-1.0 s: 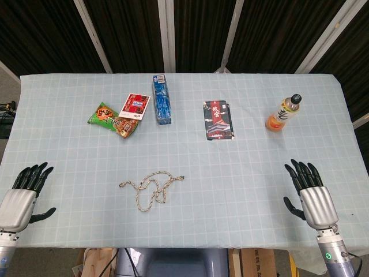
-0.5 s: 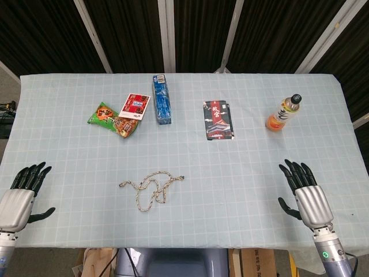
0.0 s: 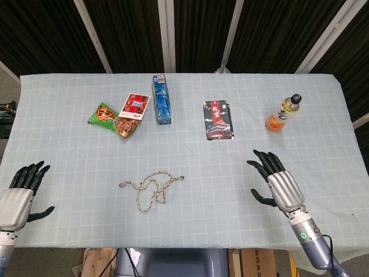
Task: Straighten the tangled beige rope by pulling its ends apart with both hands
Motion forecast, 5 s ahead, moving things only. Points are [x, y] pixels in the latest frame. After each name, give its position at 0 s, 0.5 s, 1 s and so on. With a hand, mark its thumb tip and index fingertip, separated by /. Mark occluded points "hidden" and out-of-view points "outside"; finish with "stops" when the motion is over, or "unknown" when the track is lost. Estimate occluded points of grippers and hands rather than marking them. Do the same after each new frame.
beige rope: [152, 188] [152, 188] [152, 188] [152, 188] [152, 188] [152, 188] [152, 188] [153, 188] [159, 186] [165, 187] [168, 187]
left robot hand: [54, 207]/[50, 166] [54, 206]/[49, 165] [55, 206]/[50, 164] [56, 205]/[51, 163] [57, 204]/[51, 163] [56, 204]/[50, 163] [55, 204]/[49, 162] [55, 205]/[49, 162] [58, 205]/[54, 164] [70, 200]/[71, 169] [93, 190]/[95, 170]
right robot hand: [252, 189]/[247, 162] [219, 189]/[217, 180] [197, 188]/[195, 180] [184, 185]/[179, 172] [179, 183]/[177, 175] [176, 182]/[175, 175] [175, 181]/[175, 177] [179, 179]/[178, 177] [194, 173]/[193, 171] [214, 175]/[214, 172] [223, 175]/[223, 172]

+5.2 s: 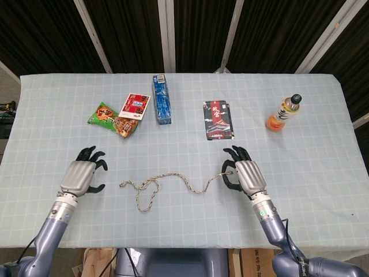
beige rope: [168, 187] [169, 186] [170, 186] [170, 186] [170, 186] [172, 183] [176, 174] [174, 167] [172, 171] stops
left robot hand: [104, 185]/[107, 170] [127, 188]/[129, 177] [132, 185]/[133, 179] [133, 184]/[134, 180] [132, 182]/[132, 180] [128, 177]/[128, 174] [112, 163]/[113, 161] [80, 160]/[80, 158] [63, 168]/[63, 166] [60, 173]/[60, 171] [61, 175]/[61, 173]
right robot hand: [224, 175]/[223, 172] [226, 174]/[225, 171] [227, 173]/[226, 171] [227, 173]/[226, 170] [227, 172]/[227, 169] [232, 170]/[231, 167] [248, 163]/[248, 160] [273, 160]/[273, 157] [284, 163]/[284, 161] [288, 165]/[288, 163] [288, 167]/[288, 164]

